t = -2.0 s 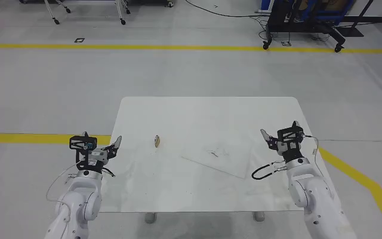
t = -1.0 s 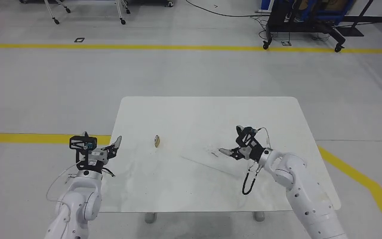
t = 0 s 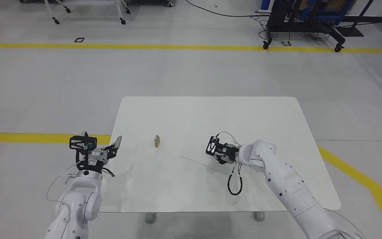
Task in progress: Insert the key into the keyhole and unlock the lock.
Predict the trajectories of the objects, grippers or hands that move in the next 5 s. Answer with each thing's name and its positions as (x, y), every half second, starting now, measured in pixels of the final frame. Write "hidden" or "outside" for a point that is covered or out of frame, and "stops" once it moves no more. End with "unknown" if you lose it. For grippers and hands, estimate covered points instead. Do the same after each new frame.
small metal key: hidden hidden (216, 142) (221, 135) (226, 128) (217, 128) (205, 128) (195, 132) (191, 136) (190, 137) (189, 138)
robot's left gripper: (105, 137) (105, 137) (105, 137) (105, 137) (129, 130) (150, 136) (174, 144) (184, 143) stops
robot's right gripper: (215, 153) (215, 152) (220, 142) (229, 137) (233, 128) (225, 127) (211, 126) (201, 129) (197, 133) (194, 136) (194, 137)

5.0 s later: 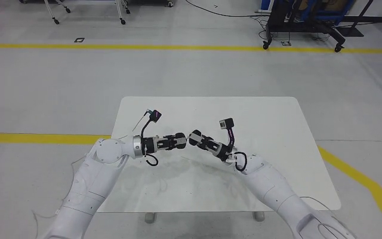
small metal key: (189, 138) (187, 139) (186, 139) (184, 144) (184, 150) (186, 149) (193, 141) (213, 130) stops
robot's left gripper: (183, 140) (181, 139) (181, 139) (178, 145) (179, 150) (180, 149) (180, 148) (171, 137) (171, 141) (152, 140) (156, 140)
robot's right gripper: (194, 137) (193, 140) (192, 141) (193, 144) (190, 149) (190, 150) (190, 150) (220, 133) stops

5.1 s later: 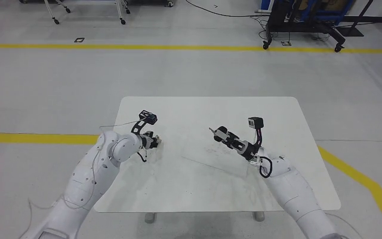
small metal key: (213, 130) (213, 130) (213, 130) (212, 130) (212, 130) (212, 119) (203, 113) (196, 115) (205, 116) (212, 122) (219, 128)
brass padlock: (157, 141) (158, 141) (159, 139) (166, 136) (170, 132) (181, 123) (189, 125) (190, 128) (181, 123) (185, 128) (189, 132)
robot's left gripper: (157, 139) (156, 137) (156, 136) (162, 135) (165, 130) (172, 117) (183, 123) (185, 126) (182, 119) (183, 121) (189, 129)
robot's right gripper: (220, 133) (220, 133) (220, 133) (220, 133) (219, 133) (223, 126) (209, 117) (202, 119) (212, 120) (210, 122) (226, 131)

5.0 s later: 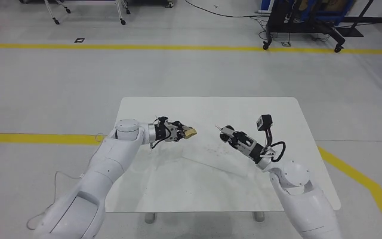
small metal key: (219, 128) (208, 139) (203, 143) (202, 141) (202, 139) (202, 138) (202, 136) (200, 137) (197, 138) (200, 136) (202, 133)
robot's right gripper: (226, 131) (214, 141) (209, 144) (208, 142) (210, 139) (209, 137) (208, 136) (205, 138) (201, 141) (206, 139) (205, 137)

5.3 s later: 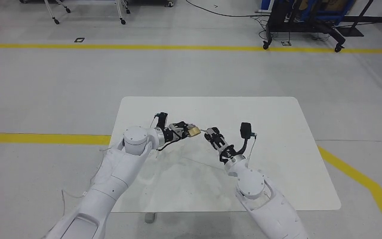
small metal key: (204, 131) (202, 131) (201, 135) (201, 136) (201, 137) (200, 137) (198, 136) (199, 140) (201, 145) (203, 149) (203, 145)
brass padlock: (193, 130) (193, 132) (193, 132) (193, 130) (193, 129) (193, 129) (193, 129) (195, 132) (198, 136) (199, 139) (199, 138)
robot's left gripper: (192, 127) (193, 129) (193, 128) (193, 128) (192, 126) (192, 126) (192, 126) (195, 131) (198, 135) stops
robot's right gripper: (210, 132) (208, 133) (205, 138) (202, 143) (206, 139) (204, 137) (201, 139) (202, 145) (205, 154) (207, 152) (207, 148)

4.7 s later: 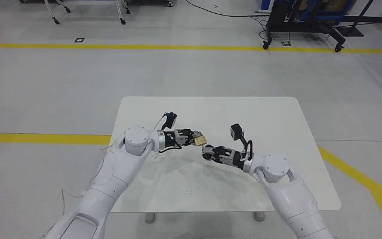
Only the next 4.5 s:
small metal key: (203, 148) (204, 144) (202, 141) (200, 138) (199, 137) (199, 134) (198, 132) (198, 134) stops
brass padlock: (199, 139) (199, 138) (198, 135) (196, 132) (195, 132) (194, 129) (193, 126) (194, 127) stops
robot's left gripper: (198, 135) (199, 136) (197, 132) (193, 131) (195, 132) (196, 132) (193, 122) (194, 124) stops
robot's right gripper: (206, 151) (208, 146) (207, 146) (213, 143) (208, 142) (205, 136) (205, 138) (205, 141) stops

